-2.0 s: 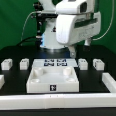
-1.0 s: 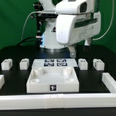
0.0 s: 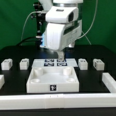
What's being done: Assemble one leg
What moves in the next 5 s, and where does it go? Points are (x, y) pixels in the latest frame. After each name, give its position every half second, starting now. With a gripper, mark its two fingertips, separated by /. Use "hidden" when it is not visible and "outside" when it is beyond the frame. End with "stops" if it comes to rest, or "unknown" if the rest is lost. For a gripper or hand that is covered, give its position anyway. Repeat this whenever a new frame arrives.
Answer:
white square tabletop: (53, 79) (53, 79) (53, 79) (53, 79) (53, 79) (53, 79) (54, 79) (55, 80) (55, 80) (60, 81) (70, 83)
gripper: (62, 59)/(70, 53) (63, 60)/(70, 53) (60, 61)/(61, 54) (61, 63)/(59, 56) (58, 68)/(56, 60) (58, 73)/(56, 64) (58, 73)/(56, 66) (57, 70)/(57, 69) (57, 70)/(57, 69) (58, 71)/(58, 70) (70, 73)/(70, 72)

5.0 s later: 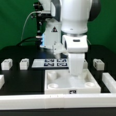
white square tabletop: (70, 83) (82, 85) (85, 85) stops
gripper: (70, 73)/(70, 72) (81, 75)/(81, 74) (84, 76)/(83, 74) (84, 77)/(83, 71) (85, 71)/(83, 62) (85, 66)/(83, 58) (81, 66)/(87, 59) (83, 62)/(98, 60) (92, 63)/(109, 61) (93, 64)/(110, 62) (97, 64)/(113, 63)

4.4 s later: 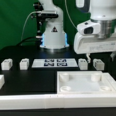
white table leg with tags: (99, 65) (99, 65) (99, 65) (99, 65) (99, 65) (99, 65) (99, 65) (100, 64) (99, 56) (96, 47) (98, 50)
gripper: (92, 63)/(109, 62) (97, 64)/(113, 63) (96, 64)/(111, 63) (95, 66)/(110, 65) (93, 67)/(108, 66) (93, 67)/(108, 66) (96, 67)/(105, 66) (97, 67)/(104, 66) (97, 58)/(104, 58) (92, 45)/(99, 44) (95, 48)/(103, 48)

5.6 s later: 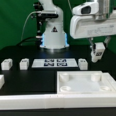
white table leg with tags: (98, 52) (100, 53) (101, 55) (102, 57) (103, 60) (101, 63) (100, 65) (103, 68) (105, 72) (107, 73) (107, 75)
gripper: (95, 49)/(103, 48) (96, 49)/(104, 48) (98, 50)/(107, 49) (98, 53)/(107, 51) (101, 53)/(110, 52) (94, 55)/(103, 55) (94, 57)/(103, 56) (100, 60)/(109, 59) (102, 64)/(111, 63) (103, 65)/(111, 64) (103, 67)/(112, 66)

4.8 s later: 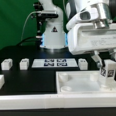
white table leg with tags: (107, 74) (106, 77) (106, 77) (106, 77) (106, 77) (106, 77) (106, 77) (106, 77) (107, 78) stops
gripper: (104, 67)/(112, 66) (103, 69)/(111, 68) (103, 69)/(112, 68) (98, 66)/(115, 64) (97, 65)/(115, 64) (99, 67)/outside (97, 68)/(115, 63) (97, 70)/(115, 64) (90, 73)/(110, 68) (97, 73)/outside (99, 71)/outside

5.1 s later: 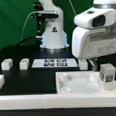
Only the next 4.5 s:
gripper: (99, 71)/outside (103, 71)/(112, 69) (103, 71)/(112, 69) (102, 70)/(113, 70) (103, 69)/(113, 72) (104, 68)/(113, 73) (100, 67)/outside (95, 70)/outside (96, 73)/outside (101, 73)/(112, 70)

